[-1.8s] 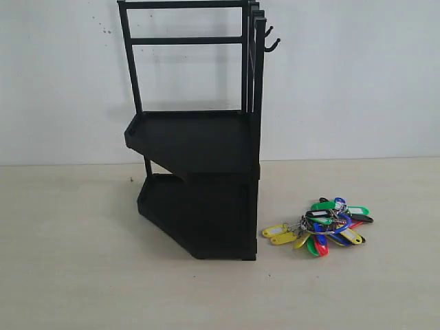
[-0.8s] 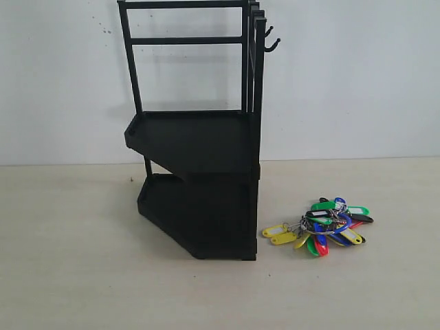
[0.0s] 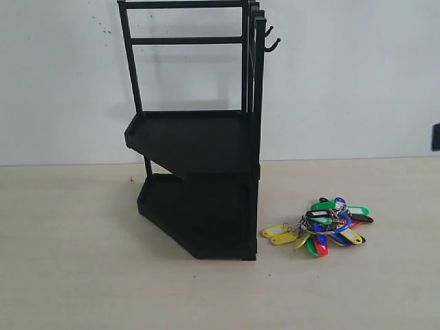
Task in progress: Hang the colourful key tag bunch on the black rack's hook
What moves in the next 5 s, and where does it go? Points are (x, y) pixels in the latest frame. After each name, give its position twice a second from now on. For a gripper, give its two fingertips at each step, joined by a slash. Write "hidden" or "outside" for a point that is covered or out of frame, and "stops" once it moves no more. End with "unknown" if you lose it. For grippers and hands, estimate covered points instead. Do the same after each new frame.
colourful key tag bunch: (321, 226) (321, 226) (321, 226) (321, 226) (321, 226) (321, 226) (320, 228) (322, 225) (339, 199) (346, 204) (352, 205)
robot's right gripper: outside (362, 233)/(388, 242) (322, 214)/(348, 227) (338, 216)/(364, 230) (338, 216)/(363, 231) (331, 213)/(356, 228) (332, 220)/(351, 232) (342, 204)/(344, 205) (350, 146)/(353, 147) (375, 158)/(378, 158) (390, 156)/(393, 156)

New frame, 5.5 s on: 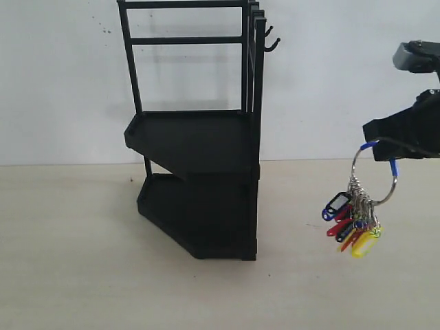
colourful key tag bunch: (360, 202) (329, 157) (298, 111) (277, 93) (267, 95) (266, 107) (264, 110) stops
robot's right gripper: (374, 153)/(377, 153) (360, 64)/(363, 64) (320, 31)/(323, 31) (302, 32)/(305, 32) (279, 30)/(282, 30) (266, 36)/(290, 35) (264, 29)/(296, 29) (331, 31)/(352, 32) (405, 151)/(405, 151) (417, 201)/(417, 201) outside

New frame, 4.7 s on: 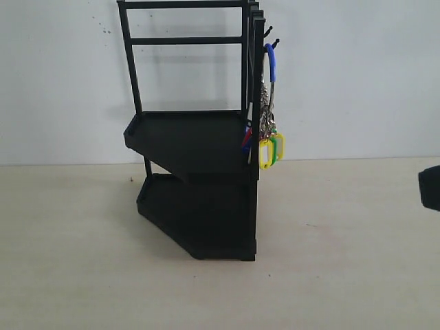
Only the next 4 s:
robot's right gripper: (420, 198)/(420, 198) outside outside outside outside outside stops

